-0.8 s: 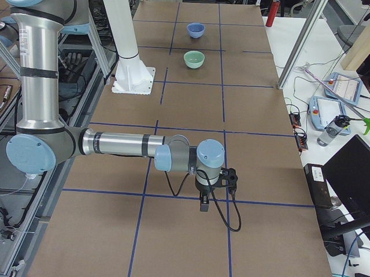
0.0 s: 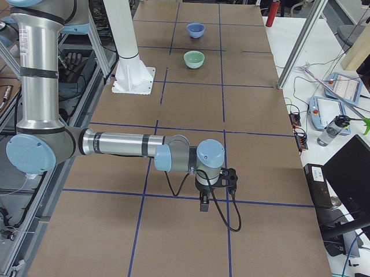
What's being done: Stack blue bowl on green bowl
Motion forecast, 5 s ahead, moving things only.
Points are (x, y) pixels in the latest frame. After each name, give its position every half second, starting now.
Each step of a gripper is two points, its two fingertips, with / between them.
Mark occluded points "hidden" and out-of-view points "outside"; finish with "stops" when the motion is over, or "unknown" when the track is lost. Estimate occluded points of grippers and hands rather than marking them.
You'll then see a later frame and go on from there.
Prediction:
blue bowl: (196, 30) (196, 30) (196, 30) (196, 30) (198, 28) (200, 26) (201, 26) (198, 42) (197, 48) (195, 54) (195, 57)
left gripper: outside outside (199, 15)/(199, 12) (197, 24)/(197, 23) (197, 23)/(197, 22) (199, 21)/(199, 20) (199, 21)/(199, 19) (194, 36)/(194, 35) (193, 42)/(193, 41) (192, 48)/(192, 46) (194, 50)/(193, 47)

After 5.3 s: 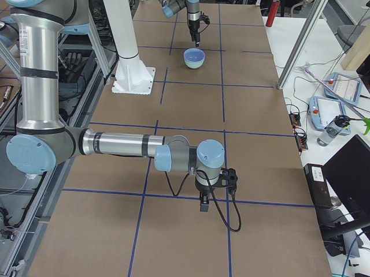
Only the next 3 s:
left gripper: (198, 47)/(197, 44) (203, 22)/(202, 20) (206, 5)/(206, 3) outside outside outside outside

